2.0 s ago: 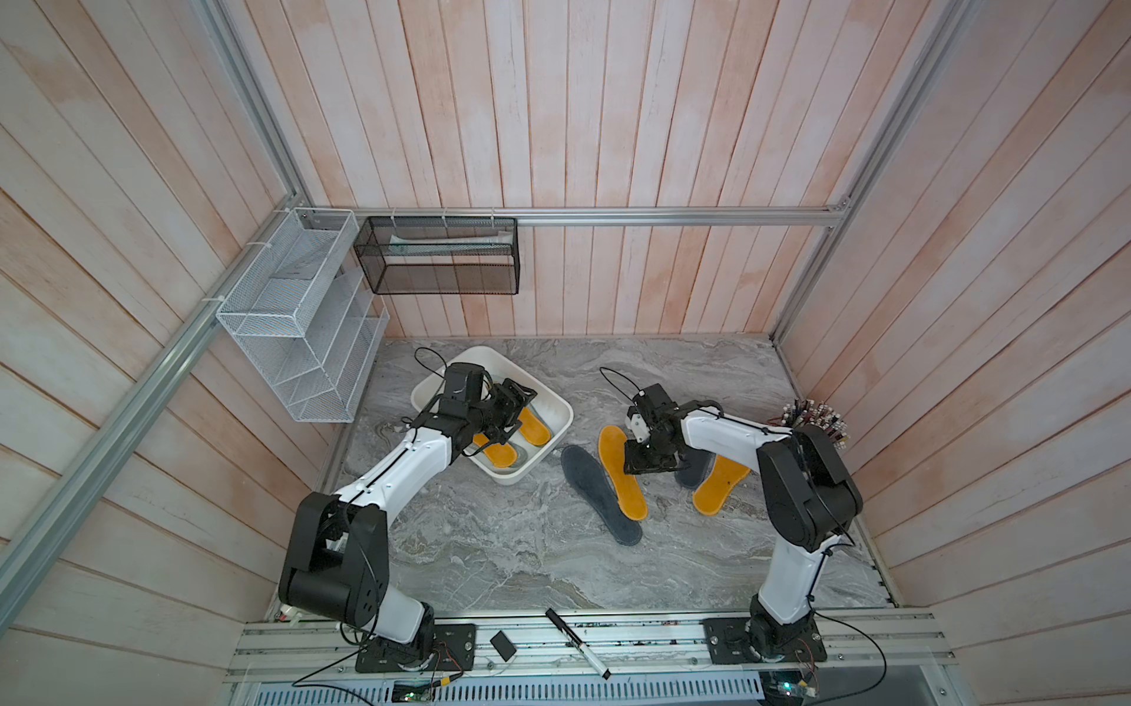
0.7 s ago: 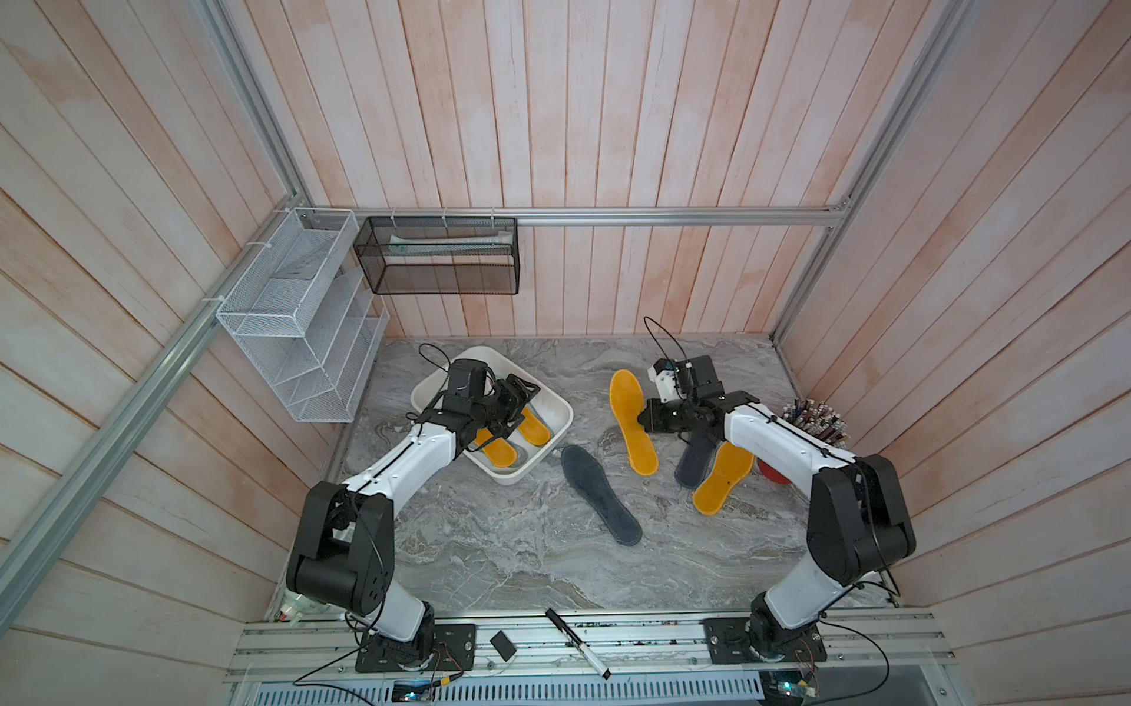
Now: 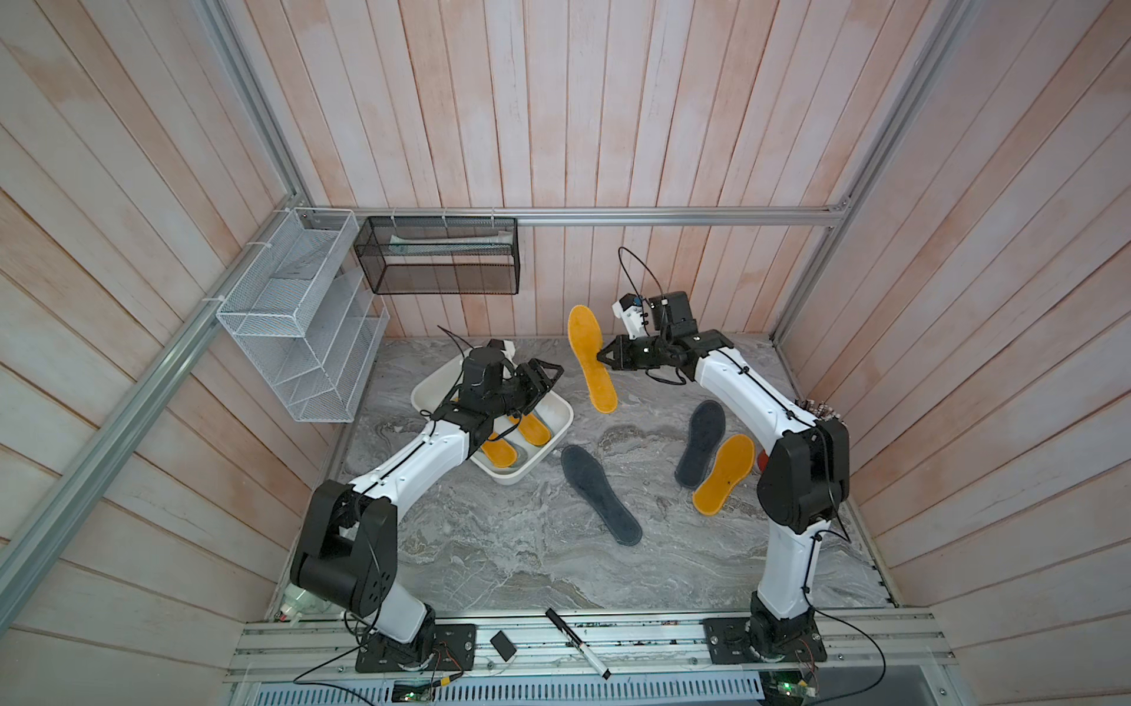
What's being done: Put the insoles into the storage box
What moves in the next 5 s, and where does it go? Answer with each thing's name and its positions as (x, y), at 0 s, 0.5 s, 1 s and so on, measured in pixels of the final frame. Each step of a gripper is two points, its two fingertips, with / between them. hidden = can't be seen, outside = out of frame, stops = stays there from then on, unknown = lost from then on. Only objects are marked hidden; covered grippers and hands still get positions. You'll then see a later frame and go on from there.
yellow insole: (590, 357) (578, 364) (576, 365) (576, 367) (576, 367) (576, 367) (561, 384) (510, 394) (482, 411) (482, 426) (481, 427)
robot's left gripper: (547, 387)/(563, 369) (559, 374)/(574, 361) (562, 369)/(573, 361) (563, 371)/(572, 365) (562, 373)/(569, 369) (566, 371)/(570, 369) (563, 376)/(563, 376) (490, 383)/(490, 383) (480, 406)/(480, 406) stops

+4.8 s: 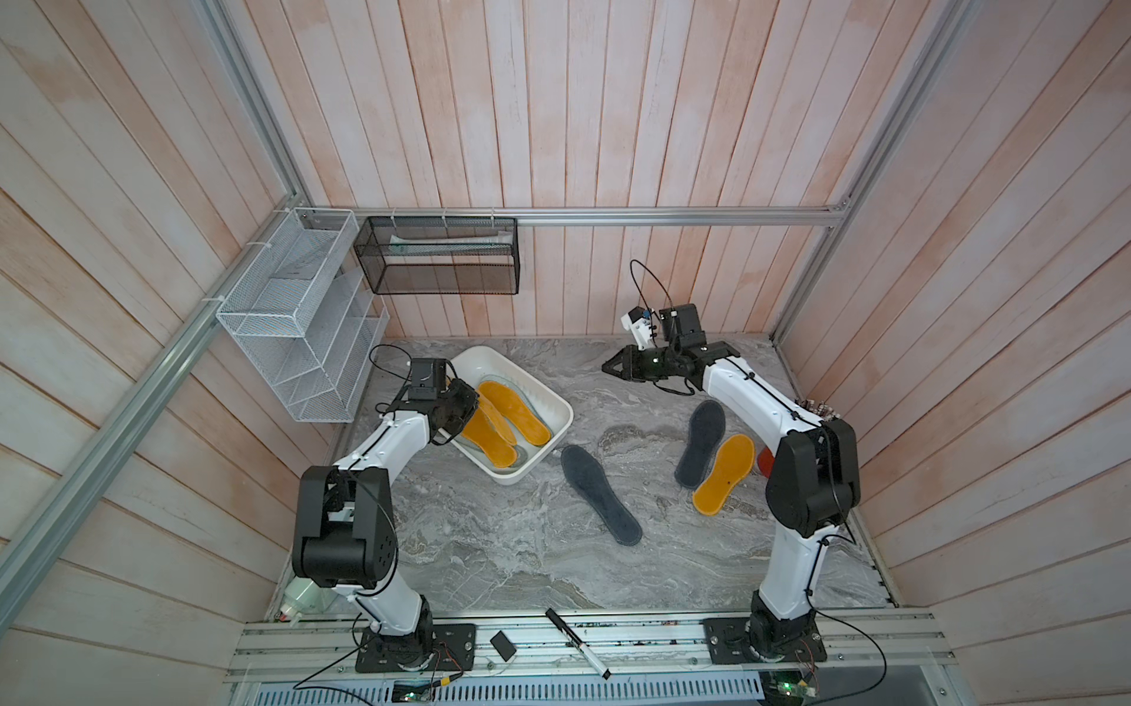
robot's left gripper: (477, 402)/(477, 402) (475, 409)/(475, 409) (475, 416)/(476, 415) (474, 428)/(477, 423) (468, 426)/(473, 418) (465, 426)/(472, 416) (488, 379)/(496, 360) (504, 381)/(511, 362) stops
robot's right gripper: (603, 368)/(606, 369) (601, 372)/(605, 373) (601, 372)/(605, 373) (600, 372)/(606, 373) (599, 372)/(607, 374) (606, 375)/(617, 378) (699, 430)/(715, 437) (704, 464)/(725, 474) (706, 470)/(725, 480) (710, 474)/(725, 481) (721, 480)/(723, 481)

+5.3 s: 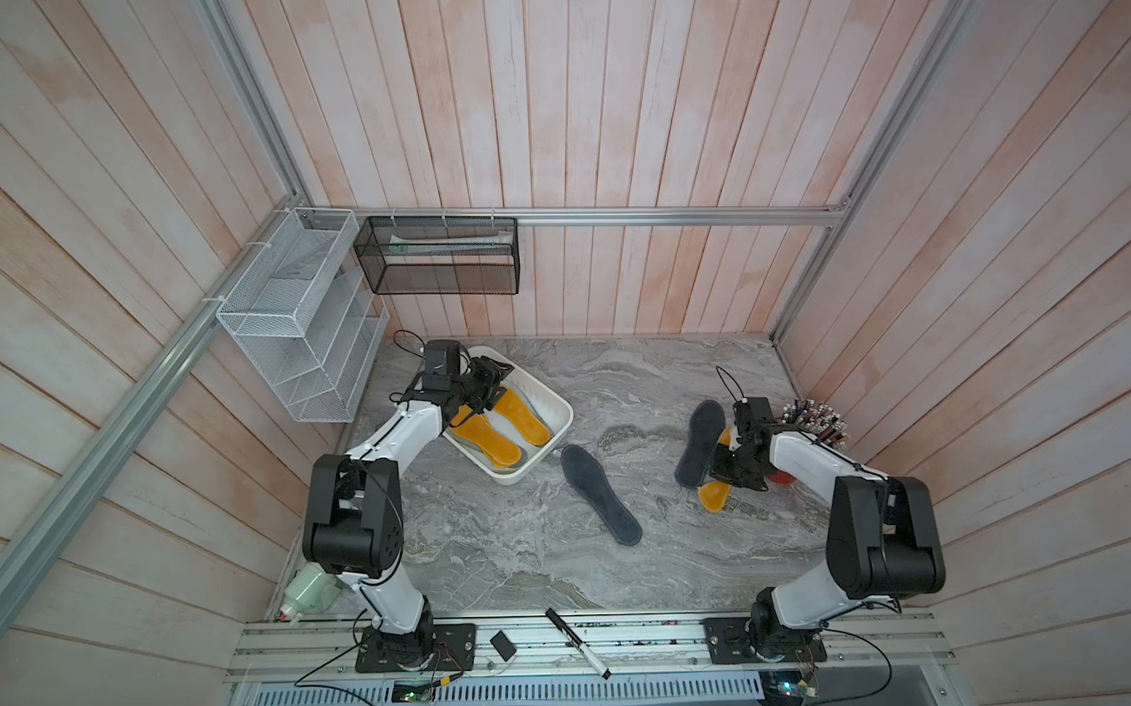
yellow insole: (723, 468) (712, 409) (638, 384) (605, 385) (599, 388) (592, 385) (591, 383) (558, 396) (517, 383) (515, 389) (516, 396)
robot's left gripper: (506, 387)/(513, 368) (527, 380)/(535, 361) (567, 366)/(577, 349) (582, 379)/(595, 367) (577, 376)/(589, 367) (581, 371)/(586, 367) (583, 371)/(583, 371) (556, 387)/(556, 387) (502, 368)/(502, 367) (502, 376)/(502, 376) (504, 384)/(504, 384)
robot's right gripper: (719, 477)/(721, 478) (708, 421)/(710, 422) (628, 405)/(630, 404) (607, 396)/(608, 396) (600, 400)/(601, 399) (593, 396)/(594, 395) (593, 395)/(594, 395) (590, 396)/(599, 391) (601, 388)/(610, 384) stops

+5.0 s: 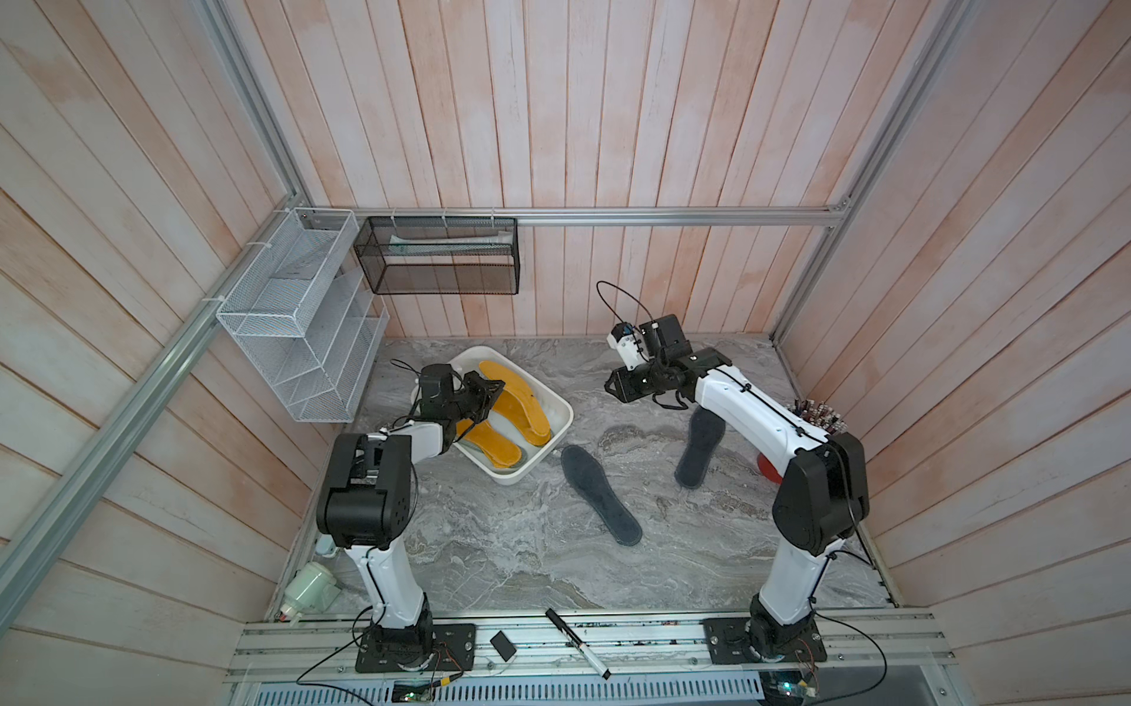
robot's left gripper: (503, 383)/(503, 383) (506, 386)/(506, 386) (507, 390)/(508, 387) (506, 395)/(508, 390) (502, 393)/(505, 386) (495, 398)/(498, 392) (487, 397)/(491, 391) (515, 373)/(520, 363) (507, 421)/(514, 408) (502, 439)/(510, 424) (494, 439)/(503, 423)
robot's right gripper: (606, 388)/(616, 384) (605, 386)/(615, 383) (606, 386)/(616, 382) (608, 385)/(618, 382) (608, 385)/(620, 381) (608, 389)/(622, 384) (612, 401)/(629, 395) (614, 456)/(633, 450) (599, 484)/(619, 479) (597, 484)/(614, 480) (599, 479)/(608, 477)

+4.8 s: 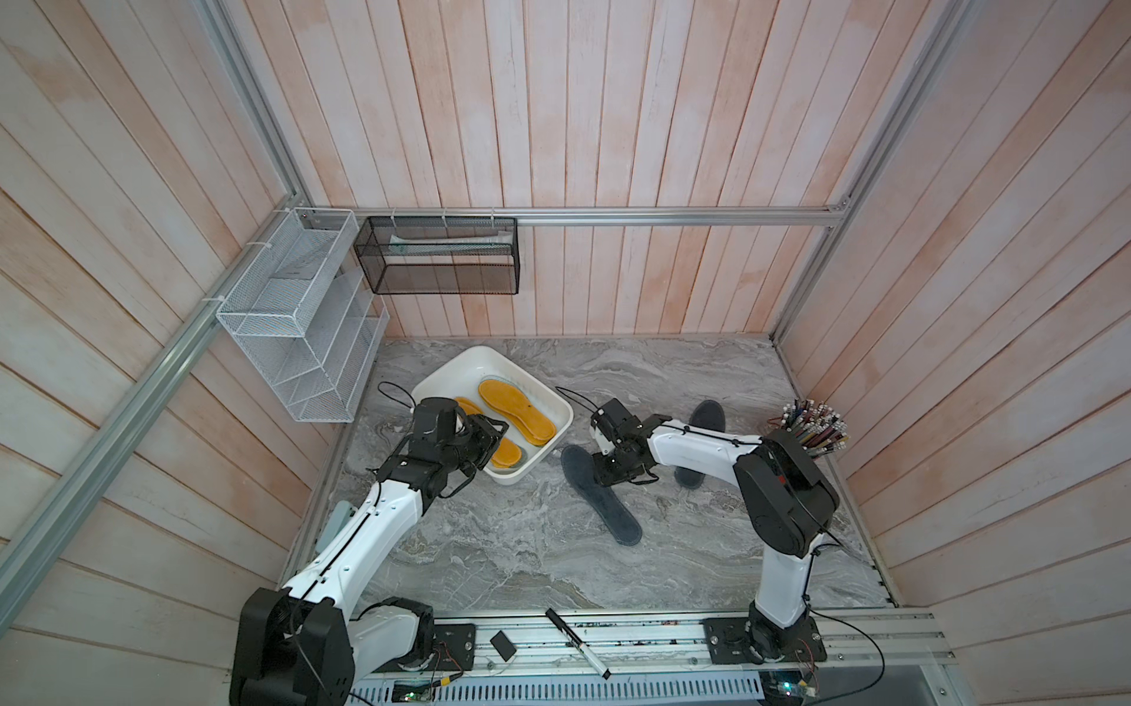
dark grey insole: (599, 492) (600, 490) (611, 474) (625, 443) (600, 379) (583, 362) stops
robot's left gripper: (498, 441)/(507, 426) (494, 432)/(503, 416) (496, 410)/(505, 394) (500, 404)/(509, 388) (526, 387)/(536, 373) (564, 391)/(577, 383) (570, 372)/(582, 367) (574, 372)/(580, 369) stops
robot's right gripper: (596, 480)/(608, 477) (601, 476)/(602, 476) (616, 459)/(616, 459) (635, 432)/(635, 432) (609, 353)/(609, 353) (593, 349)/(593, 349) stops

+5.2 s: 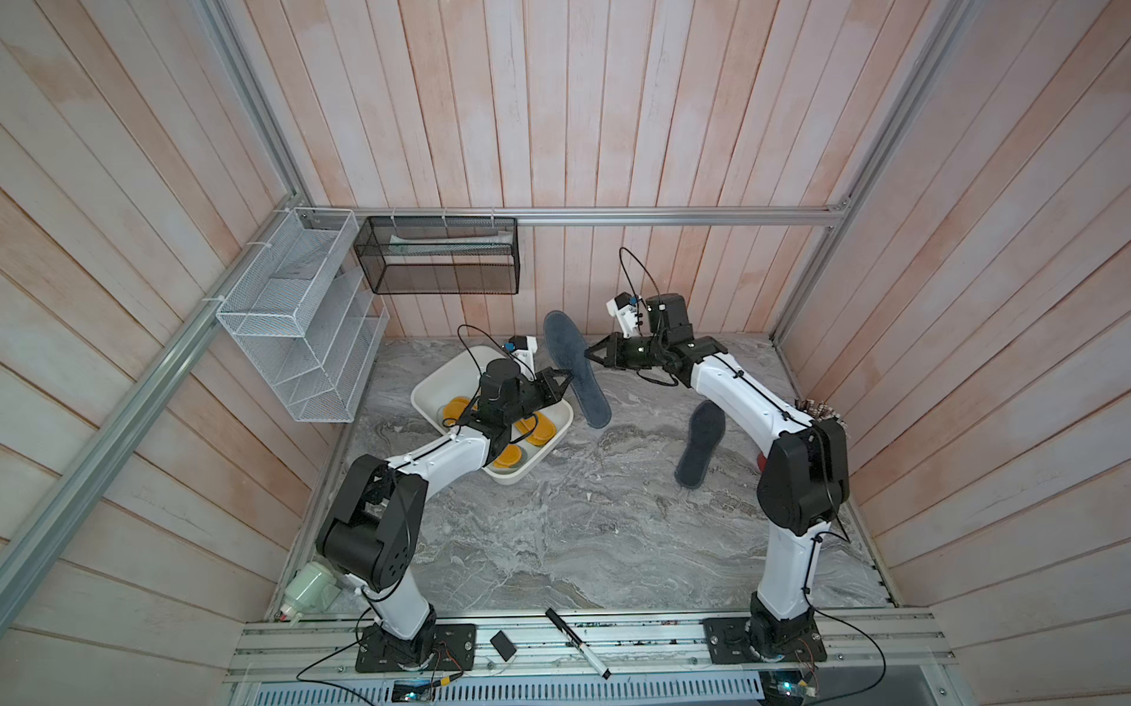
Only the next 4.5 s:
dark grey insole: (576, 367) (562, 374) (537, 381) (505, 403) (487, 415) (481, 409) (480, 411) (481, 419) (482, 424) (484, 427)
robot's left gripper: (572, 373)/(572, 373) (562, 377)/(563, 377) (538, 385)/(538, 385) (506, 407)/(506, 406) (484, 406)/(484, 405) (478, 403)/(478, 403) (480, 407)/(480, 407) (481, 421)/(481, 421) stops
robot's right gripper: (585, 354)/(585, 354) (587, 353)/(591, 354) (600, 350)/(607, 352) (602, 355)/(609, 357) (606, 359)/(613, 361) (610, 357)/(617, 359) stops

